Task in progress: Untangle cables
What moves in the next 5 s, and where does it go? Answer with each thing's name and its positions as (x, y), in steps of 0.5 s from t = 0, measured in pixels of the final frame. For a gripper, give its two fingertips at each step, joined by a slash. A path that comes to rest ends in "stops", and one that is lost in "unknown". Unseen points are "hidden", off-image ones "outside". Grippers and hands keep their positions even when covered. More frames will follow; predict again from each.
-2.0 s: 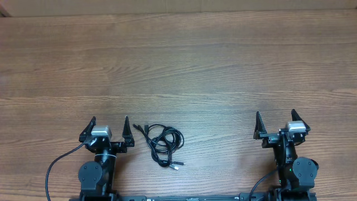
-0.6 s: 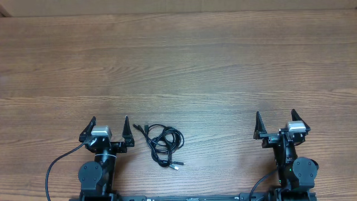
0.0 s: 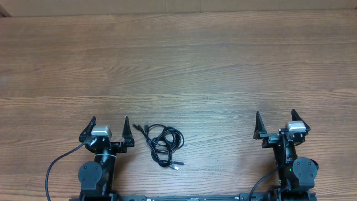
tangled black cables: (164, 143) (164, 143) (164, 143) (164, 143) (164, 143) (164, 143) (164, 143) (164, 144) (166, 145) (170, 138) (182, 113)
robot's left gripper: (97, 118)/(126, 118) (96, 118)/(126, 117) (95, 118)/(128, 122) (111, 128)/(139, 133) (134, 131)/(160, 137) (136, 140)/(164, 140) (144, 133)/(170, 137) (156, 117)/(175, 135) (165, 123)/(175, 141) (172, 127)/(173, 127) (173, 97)/(174, 97)

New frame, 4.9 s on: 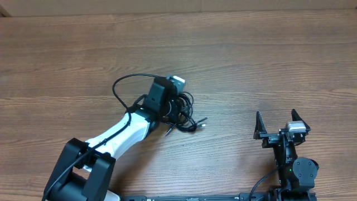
tangled black cables: (182, 113) (179, 111) (173, 109) (177, 110) (189, 109) (202, 116) (204, 116) (213, 122) (219, 126) (223, 127) (218, 121)
robot's left gripper: (177, 99)/(177, 99) (172, 99)/(172, 99) (164, 96)/(164, 96) (168, 96)/(168, 96) (180, 101)/(180, 100) (194, 110)/(194, 110) (196, 111)/(196, 111) (199, 115)/(199, 115) (208, 126)/(208, 126) (207, 127)/(208, 127) (201, 120)/(201, 120)
robot's right gripper: (259, 113)/(291, 111) (259, 113)/(291, 111) (251, 115)/(273, 112) (243, 112)/(264, 114) (214, 123)/(220, 112) (214, 119)/(216, 116) (215, 117)/(215, 117) (228, 109)/(228, 109) (238, 112)/(238, 112) (256, 122)/(256, 122) (263, 122)/(269, 127)

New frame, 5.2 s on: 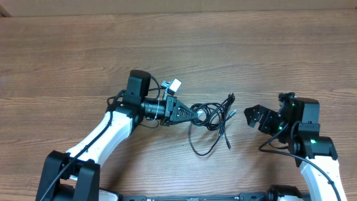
tangled black cables: (214, 118) (218, 122) (219, 122) (220, 123) (220, 121) (219, 112) (217, 106) (215, 100) (224, 109) (216, 102) (229, 112)
robot's left gripper: (197, 117)/(197, 117) (198, 118)/(198, 118) (200, 119)/(200, 119) (203, 122)/(203, 122) (202, 106)/(203, 106) (200, 100)/(200, 100) (218, 109)/(218, 109) (205, 97)/(205, 97) (221, 112)/(221, 112) (207, 98)/(207, 98) (223, 111)/(223, 111)
robot's right gripper: (246, 112)/(268, 120) (236, 114)/(256, 116) (236, 113)/(256, 116) (234, 113)/(253, 114) (246, 117)/(252, 118) (237, 110)/(246, 110) (238, 108)/(249, 112) (236, 108)/(249, 111) (238, 104)/(250, 111) (237, 103)/(250, 109) (241, 99)/(255, 108)

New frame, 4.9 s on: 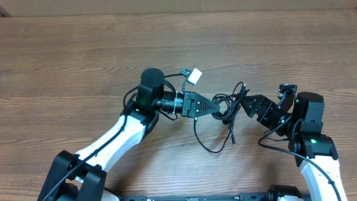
tangled black cables: (227, 111) (237, 117) (229, 109) (227, 111) (215, 109) (223, 117) (225, 114) (222, 109) (215, 106) (216, 107) (223, 108)
robot's left gripper: (219, 109)/(219, 109) (234, 119)/(234, 119) (227, 110)/(227, 110) (225, 108)/(225, 108) (205, 109)/(205, 109) (215, 117)/(215, 117) (221, 110)/(221, 110) (200, 81)/(200, 80) (192, 88)/(193, 88) (197, 92)/(197, 92) (198, 88)/(198, 88)
robot's right gripper: (241, 100)/(255, 108) (240, 99)/(254, 108) (234, 100)/(244, 106) (232, 104)/(244, 108) (230, 101)/(240, 98) (232, 97)/(243, 97) (233, 102)/(234, 102) (230, 110)/(230, 110) (229, 113)/(232, 109) (238, 109)/(257, 115) (245, 106)/(265, 117)

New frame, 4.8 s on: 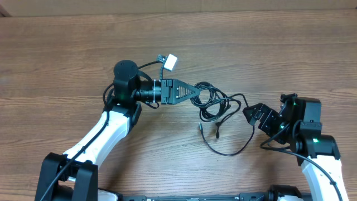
tangled black cables: (218, 109) (230, 108) (238, 104) (208, 78) (186, 75) (188, 82) (217, 103) (232, 128) (229, 149) (234, 134) (238, 122)
robot's left gripper: (199, 92)/(199, 92) (214, 89)/(214, 89) (226, 88)/(226, 88) (180, 65)/(180, 65) (158, 62)/(158, 62) (145, 73)/(145, 73) (192, 121)/(192, 121) (211, 125)/(211, 125) (221, 139)/(221, 140) (222, 119)/(222, 150) (209, 116)/(229, 123)
robot's right gripper: (245, 111)/(265, 124) (237, 106)/(255, 111) (246, 107)/(268, 120) (256, 114)/(278, 130) (265, 120)/(288, 138) (252, 113)/(274, 127) (233, 113)/(251, 118) (230, 134)/(244, 114) (231, 139)/(234, 127) (235, 126)/(235, 126) (254, 94)/(254, 94)

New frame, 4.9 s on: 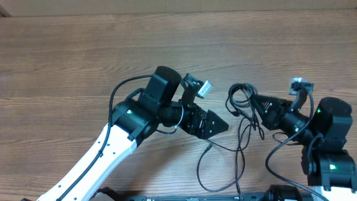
tangled black cables: (238, 122) (235, 122) (231, 123) (229, 123) (225, 124) (217, 127) (216, 127) (217, 126) (217, 126) (214, 127) (214, 128)
robot's left gripper: (208, 117)/(227, 128) (213, 111)/(229, 99) (223, 105)/(232, 96) (230, 101)/(233, 98) (225, 100)/(225, 100) (223, 102)/(223, 102) (223, 102)/(224, 102) (222, 101)/(223, 101) (223, 100)/(223, 100) (219, 104)/(219, 104) (217, 104)/(217, 104)
robot's right gripper: (253, 97)/(253, 97) (253, 91)/(253, 91) (247, 96)/(247, 96) (243, 99)/(243, 100) (239, 102)/(243, 102) (237, 113)/(243, 108) (237, 111)/(241, 107) (240, 108)/(240, 108) (258, 110)/(258, 110) (234, 114)/(241, 108) (232, 120)/(237, 110)

